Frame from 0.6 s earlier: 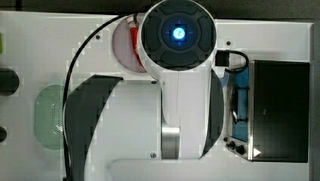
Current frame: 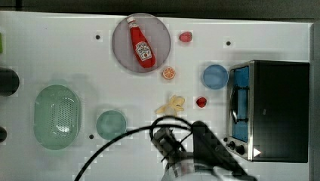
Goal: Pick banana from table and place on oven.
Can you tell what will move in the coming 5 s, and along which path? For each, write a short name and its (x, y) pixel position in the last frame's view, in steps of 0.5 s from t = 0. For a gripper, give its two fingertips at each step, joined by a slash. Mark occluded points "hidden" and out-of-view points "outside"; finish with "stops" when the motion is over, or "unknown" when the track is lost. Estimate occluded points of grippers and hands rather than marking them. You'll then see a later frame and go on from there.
peeled yellow banana: (171, 106) hidden hidden hidden hidden hidden hidden hidden (168, 99) stops
gripper: (195, 168)/(169, 136) (191, 121)/(171, 96) (181, 115)/(166, 97) (177, 112)/(163, 95) (174, 124)/(162, 111) (172, 114)/(167, 108) (170, 112)/(164, 105) (178, 98)/(171, 90) (220, 89)/(212, 78) (270, 116)/(264, 106) (278, 122)/(270, 111)

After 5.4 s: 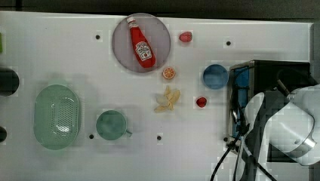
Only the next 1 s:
gripper: (285, 117)/(269, 97) (282, 124)/(260, 105) (220, 89)/(193, 68)

